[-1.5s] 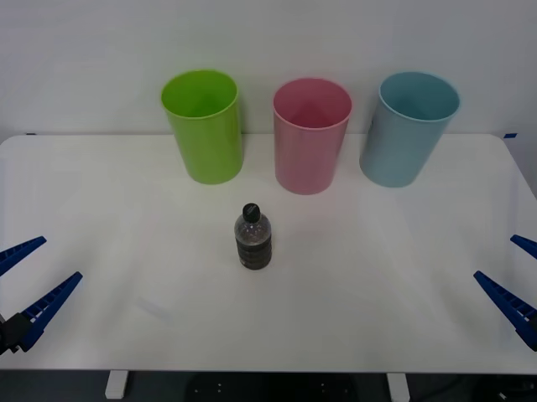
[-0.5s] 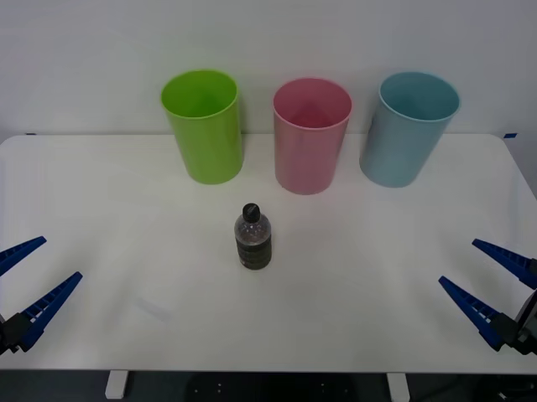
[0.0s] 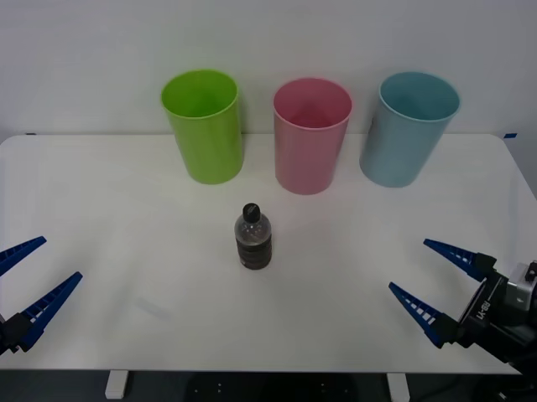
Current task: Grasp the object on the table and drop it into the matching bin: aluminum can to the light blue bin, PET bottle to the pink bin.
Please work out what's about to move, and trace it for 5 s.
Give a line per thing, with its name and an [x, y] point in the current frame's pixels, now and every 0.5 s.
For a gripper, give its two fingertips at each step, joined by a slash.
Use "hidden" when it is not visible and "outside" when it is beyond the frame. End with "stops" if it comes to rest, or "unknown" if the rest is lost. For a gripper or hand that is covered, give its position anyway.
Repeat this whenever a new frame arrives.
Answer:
PET bottle with black cap and label: [253, 238] [253, 238] [253, 238] [253, 238] [253, 238] [253, 238] [255, 236] [264, 233] [276, 229] [302, 223] [330, 194]
robot's right gripper: [394, 283]/[425, 244] [344, 282]/[371, 243] [304, 275]/[334, 238] [269, 267]/[302, 232] [244, 259]/[276, 224] [231, 254]/[262, 220] [233, 249]/[258, 222] [244, 237]/[251, 229] [261, 230]/[268, 222] [287, 224]/[294, 217] [310, 199]/[318, 192]

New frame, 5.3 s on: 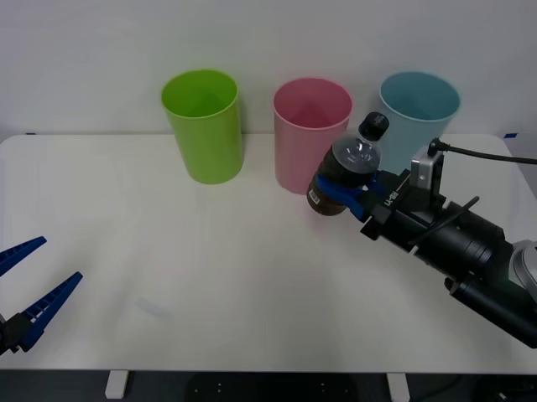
PET bottle with black cap and label: [346, 166] [357, 112] [357, 72] [343, 59] [328, 53] [321, 51] [314, 105] [312, 136] [308, 143] stops
robot's right gripper: [322, 172]/[330, 165] [330, 122]/[338, 115] [333, 84]/[341, 78] [325, 68]/[333, 62] [310, 62]/[318, 57] [302, 59]/[310, 54] [295, 60]/[322, 46] [298, 62]/[338, 42] [319, 83]/[359, 58] [349, 122]/[386, 90] [392, 174]/[427, 132]

